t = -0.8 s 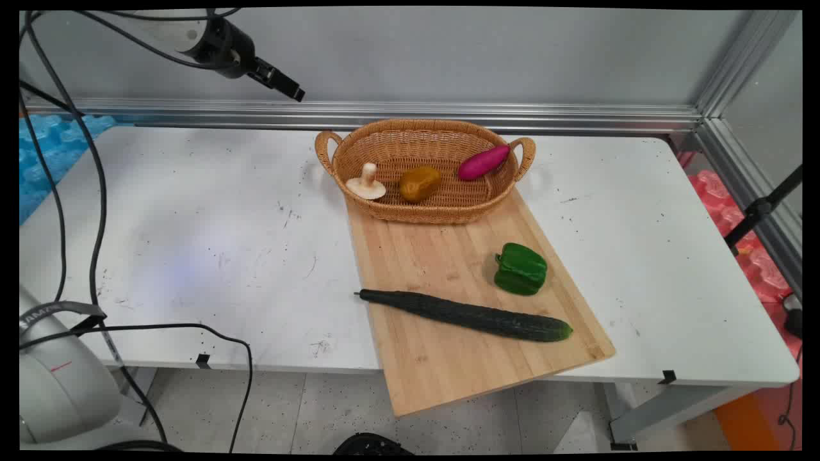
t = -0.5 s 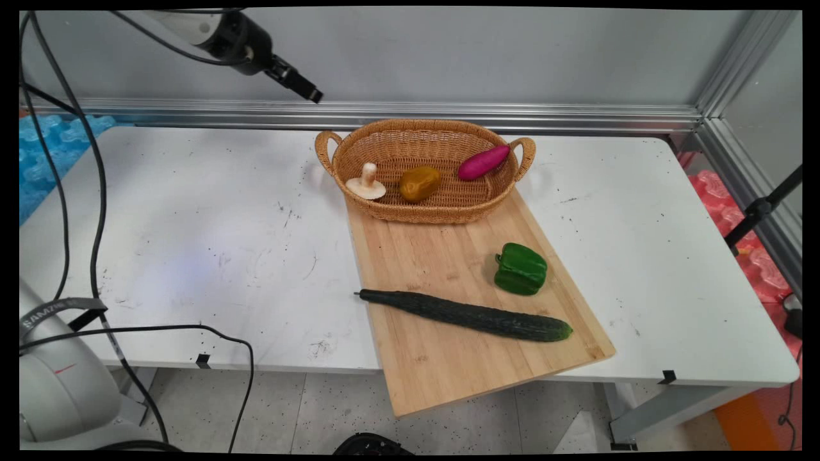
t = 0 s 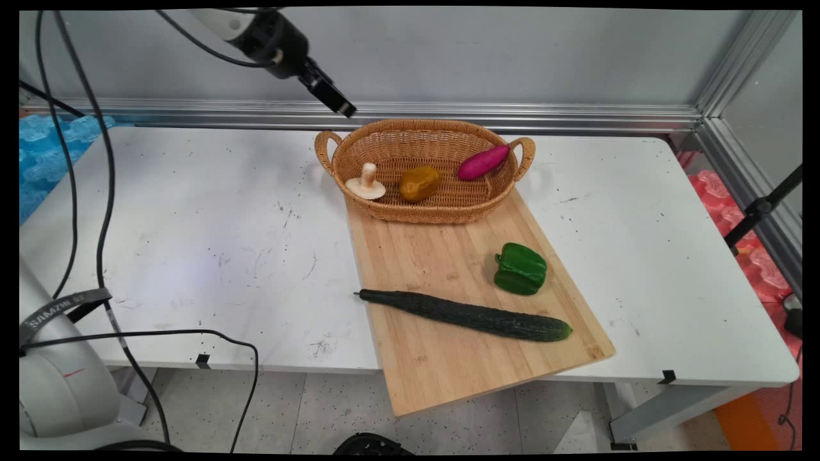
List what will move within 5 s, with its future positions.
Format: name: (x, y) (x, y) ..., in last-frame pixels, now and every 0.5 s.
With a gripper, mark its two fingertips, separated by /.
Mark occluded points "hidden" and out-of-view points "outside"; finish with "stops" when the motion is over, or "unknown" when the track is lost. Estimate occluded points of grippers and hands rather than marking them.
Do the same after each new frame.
yellow-brown potato: (419, 183) (419, 183) (419, 183) (419, 183) (419, 183) (416, 183) (419, 173) (425, 153) (423, 150) (420, 178) (422, 211)
black robot gripper: (350, 115)/(352, 109) (379, 137)/(374, 123) (398, 158)/(390, 141) (411, 178)/(403, 158) (425, 190)/(418, 169) (432, 191)/(425, 172) (437, 181)/(430, 163) (444, 164)/(437, 145) (441, 164)/(438, 141) (433, 196)/(439, 167) (430, 232)/(442, 200)

